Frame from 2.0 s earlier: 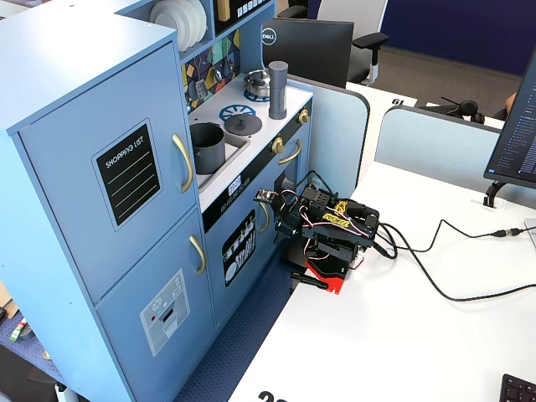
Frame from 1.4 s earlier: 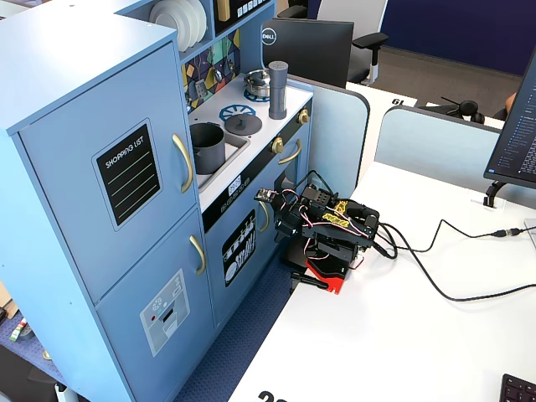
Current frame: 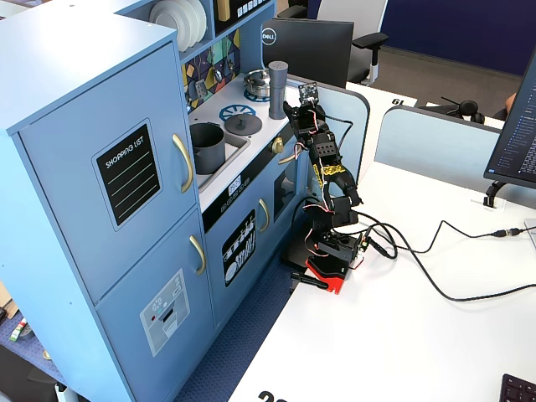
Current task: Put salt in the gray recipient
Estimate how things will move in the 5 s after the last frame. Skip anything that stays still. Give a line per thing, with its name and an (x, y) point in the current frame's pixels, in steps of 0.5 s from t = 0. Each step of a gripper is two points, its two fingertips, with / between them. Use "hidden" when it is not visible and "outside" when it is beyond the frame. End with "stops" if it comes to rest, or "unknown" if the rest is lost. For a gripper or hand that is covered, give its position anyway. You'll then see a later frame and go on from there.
gray cylindrical salt shaker: (277, 90) (277, 90) (277, 90) (277, 90) (276, 86) (276, 83) (240, 87) (203, 99) (190, 104) (185, 113) (181, 114)
black robot gripper: (285, 102)/(295, 107) (266, 106)/(292, 101) (261, 95)/(288, 93) (259, 87)/(284, 85) (264, 85)/(281, 82) (264, 81)/(283, 80) (225, 79)/(241, 85) (191, 85)/(198, 105) (188, 91)/(182, 112) (184, 102)/(177, 119) (181, 103)/(174, 120)

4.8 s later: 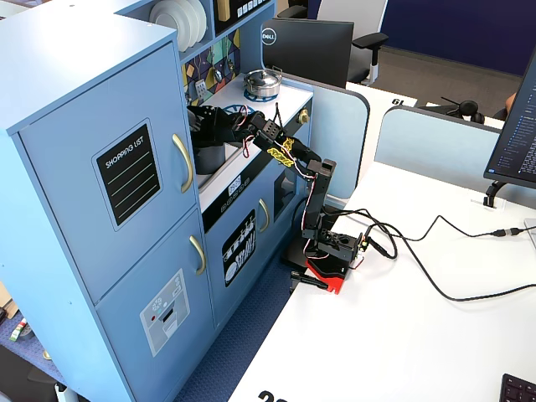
gray cylindrical salt shaker: (182, 115) (179, 112) (203, 101) (228, 89) (256, 78) (278, 75) (278, 83) (277, 89) stops
black robot gripper: (181, 105)/(174, 121) (180, 100)/(173, 117) (200, 89)/(201, 104) (219, 78)/(230, 91) (245, 72)/(261, 78) (265, 74)/(283, 73) (265, 81)/(283, 80) (263, 91)/(282, 88) (264, 98)/(285, 94) (273, 144)/(286, 139) (271, 215)/(276, 213)

